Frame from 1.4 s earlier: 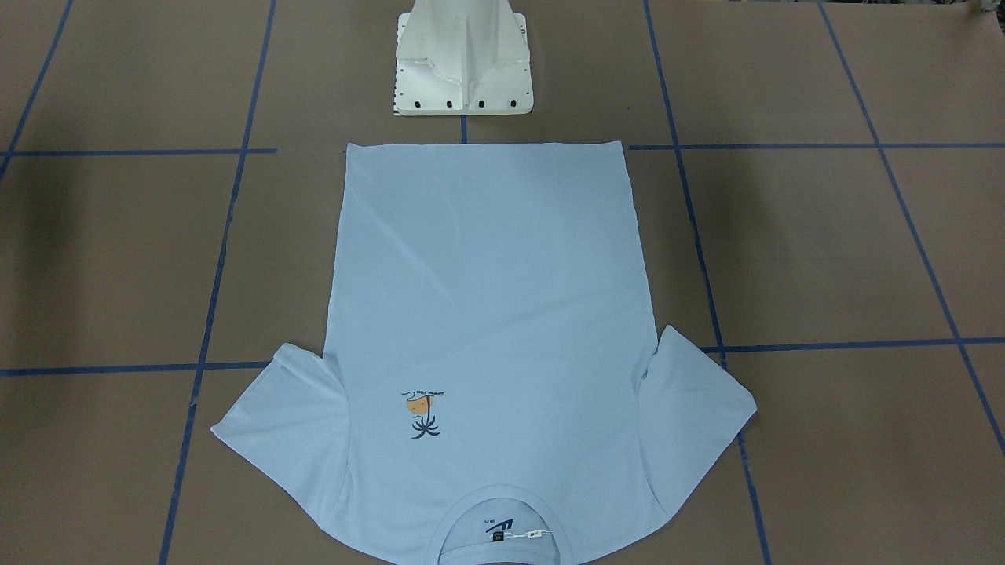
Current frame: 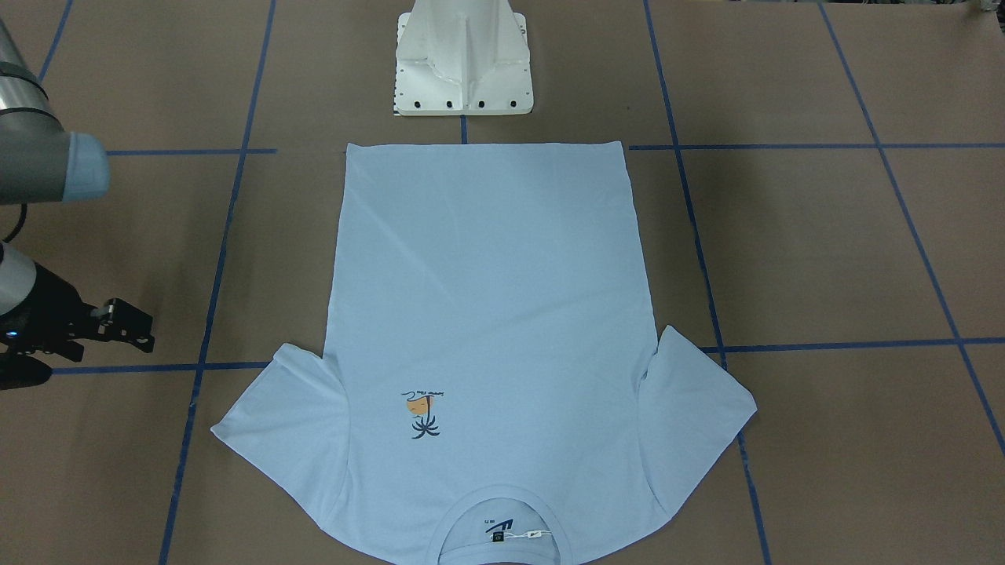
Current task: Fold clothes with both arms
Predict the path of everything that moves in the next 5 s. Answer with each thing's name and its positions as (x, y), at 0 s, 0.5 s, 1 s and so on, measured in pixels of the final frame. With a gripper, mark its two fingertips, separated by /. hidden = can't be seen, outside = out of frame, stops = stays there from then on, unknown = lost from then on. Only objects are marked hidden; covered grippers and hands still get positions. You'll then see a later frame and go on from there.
robot's left gripper: outside outside outside outside outside outside outside outside/(945, 282) (872, 367)/(815, 356) (793, 401)/(746, 400) (766, 407)/(735, 410)
robot's right gripper: (174, 373)/(109, 377) (231, 422)/(176, 416) (239, 435)/(200, 430) (229, 432)/(226, 432) (261, 420)/(261, 420) (424, 404)/(424, 404) (481, 403)/(470, 401) (494, 357)/(447, 356) (391, 257)/(341, 267) (317, 217)/(271, 230) (307, 217)/(262, 228)

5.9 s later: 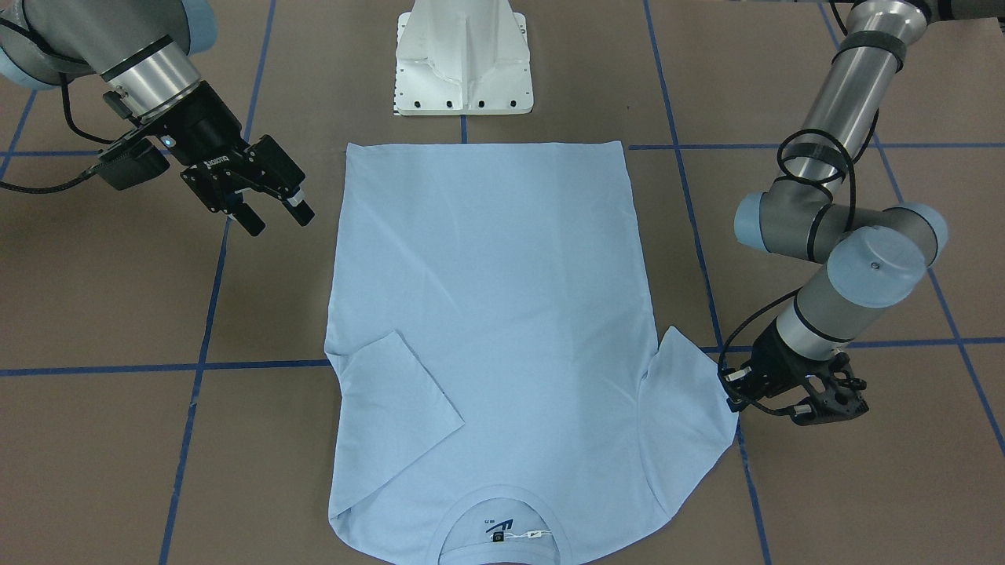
robot's left gripper: (732, 409)/(732, 409) (621, 398)/(621, 398) (567, 407)/(565, 407) (547, 333)/(513, 336) (544, 258)/(504, 254) (550, 249)/(510, 244) (556, 249)/(515, 245) (566, 251)/(526, 248) (591, 220)/(551, 219) (604, 145)/(566, 155) (619, 131)/(590, 144)
robot's right gripper: (309, 223)/(263, 234) (308, 226)/(263, 236) (309, 235)/(263, 243) (346, 229)/(302, 232) (401, 177)/(358, 170) (379, 159)/(344, 145) (367, 156)/(334, 142) (361, 154)/(345, 147) (361, 141)/(361, 141) stops

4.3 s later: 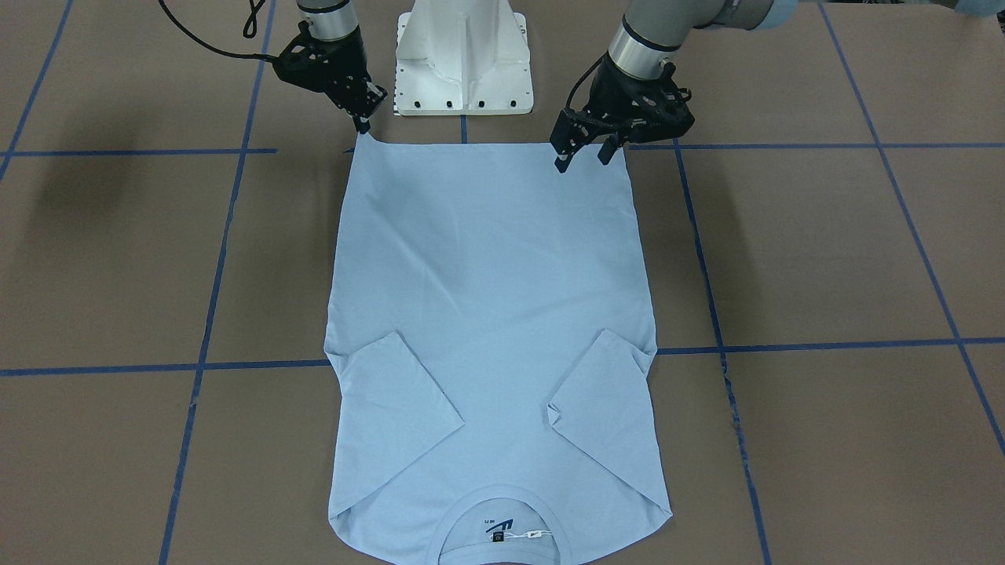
light blue T-shirt: (493, 355) (493, 355) (493, 355) (493, 355) (493, 355) (493, 355) (492, 354) (485, 349) (479, 345) (476, 351) (483, 376)
robot's left gripper: (599, 166)/(559, 172) (615, 130)/(583, 143) (620, 132)/(595, 145) (621, 136)/(598, 148) (622, 141)/(601, 151) (616, 145)/(606, 151) (592, 135)/(592, 135) (575, 109)/(575, 109) (574, 105)/(574, 105) (603, 203)/(603, 203) (642, 303)/(642, 304)
robot's right gripper: (365, 134)/(365, 134) (364, 136)/(364, 136) (360, 139)/(360, 139) (359, 140)/(359, 140) (359, 140)/(358, 140) (359, 140)/(358, 140) (357, 142)/(357, 142) (326, 120)/(326, 120) (311, 118)/(311, 118) (329, 236)/(328, 236) (313, 362)/(313, 362)

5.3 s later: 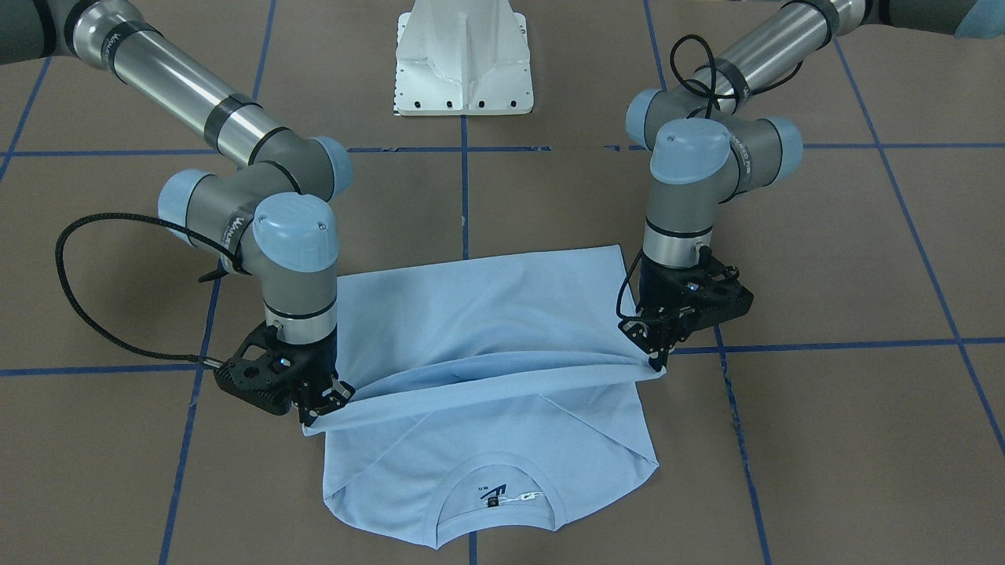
light blue T-shirt: (487, 394) (488, 399) (488, 403) (487, 403) (485, 403) (485, 403) (485, 403) (451, 344) (421, 290) (415, 276) (410, 264)
robot's left gripper: (657, 369)/(657, 369) (673, 428)/(673, 428) (671, 439)/(670, 440) (666, 422)/(651, 425) (653, 387)/(638, 389) (654, 384)/(639, 386) (658, 383)/(642, 386) (655, 382)/(640, 384) (626, 350)/(609, 352) (597, 275)/(579, 276) (599, 240)/(580, 246)
robot's right gripper: (310, 421)/(309, 421) (308, 473)/(307, 473) (323, 480)/(319, 478) (339, 452)/(307, 440) (314, 343)/(282, 331) (331, 320)/(302, 306) (320, 316)/(311, 312) (324, 261)/(323, 261) (337, 119)/(335, 118) (353, 93)/(332, 90) (337, 152)/(299, 143)

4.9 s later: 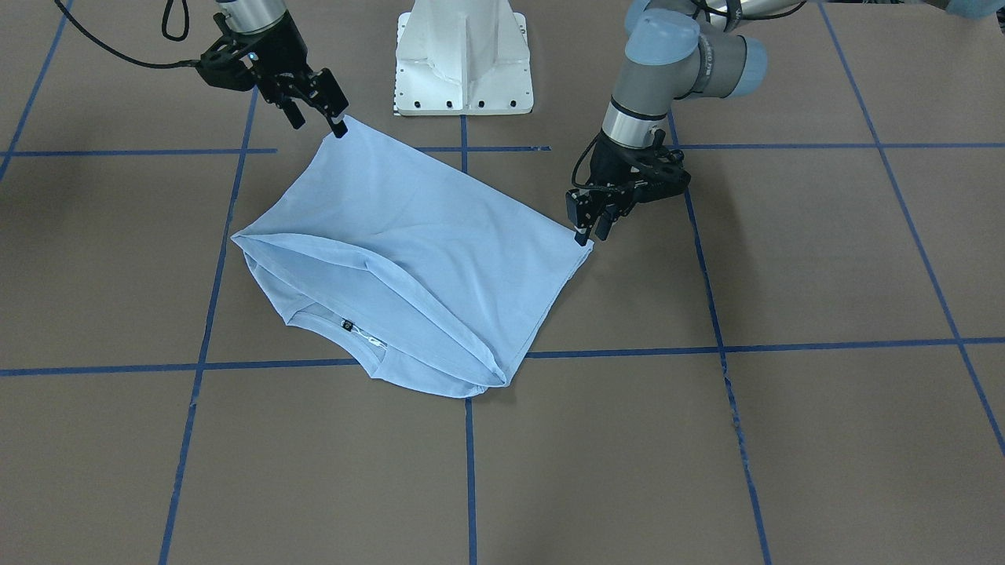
light blue T-shirt: (410, 264) (410, 264) (410, 264) (410, 264) (428, 281) (462, 312) (495, 344) (508, 356) stops
robot's left gripper: (598, 242)/(579, 247) (598, 238)/(580, 244) (590, 245)/(574, 250) (595, 249)/(581, 254) (593, 253)/(593, 253) (647, 314)/(646, 314) (655, 449)/(654, 449) (665, 481)/(663, 482) (676, 417)/(672, 418) (679, 405)/(674, 406) (676, 403)/(671, 404)
robot's right gripper: (342, 138)/(303, 130) (331, 184)/(293, 173) (329, 193)/(291, 181) (330, 193)/(292, 181) (333, 193)/(295, 181) (340, 201)/(302, 189) (356, 212)/(317, 201) (366, 224)/(327, 212) (418, 234)/(384, 228) (437, 219)/(411, 221) (432, 226)/(409, 229)

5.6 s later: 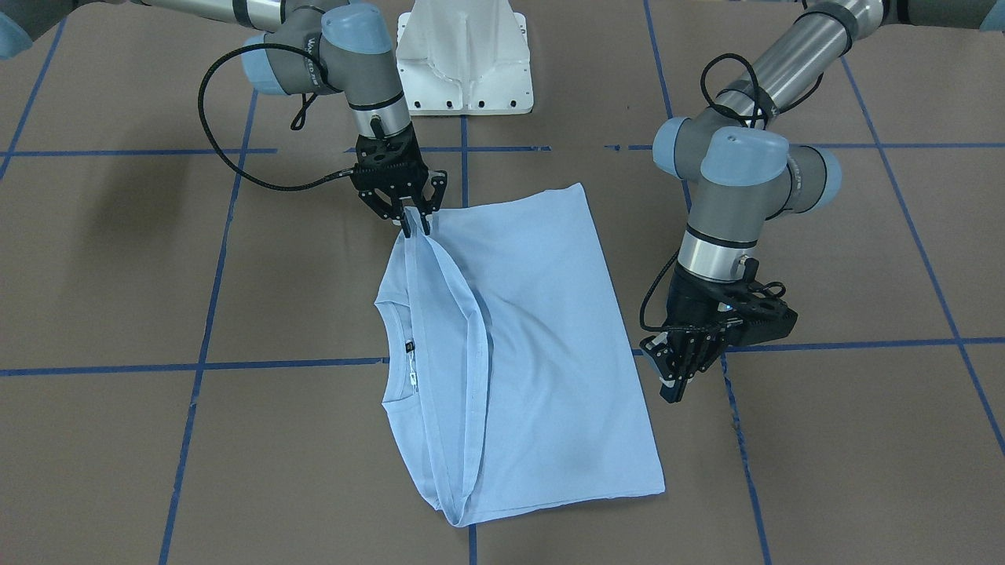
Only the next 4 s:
robot's left gripper: (671, 400)/(666, 402) (671, 398)/(666, 399) (673, 397)/(668, 398) (673, 397)/(669, 399) (671, 396)/(666, 397) (667, 393)/(661, 395) (651, 368)/(641, 370) (652, 335)/(636, 337) (654, 333)/(637, 335)
robot's right gripper: (427, 236)/(415, 238) (425, 235)/(425, 235) (398, 221)/(398, 221) (407, 212)/(402, 213) (418, 220)/(389, 221) (418, 229)/(392, 222) (425, 226)/(396, 215) (428, 230)/(400, 218) (425, 228)/(411, 222)

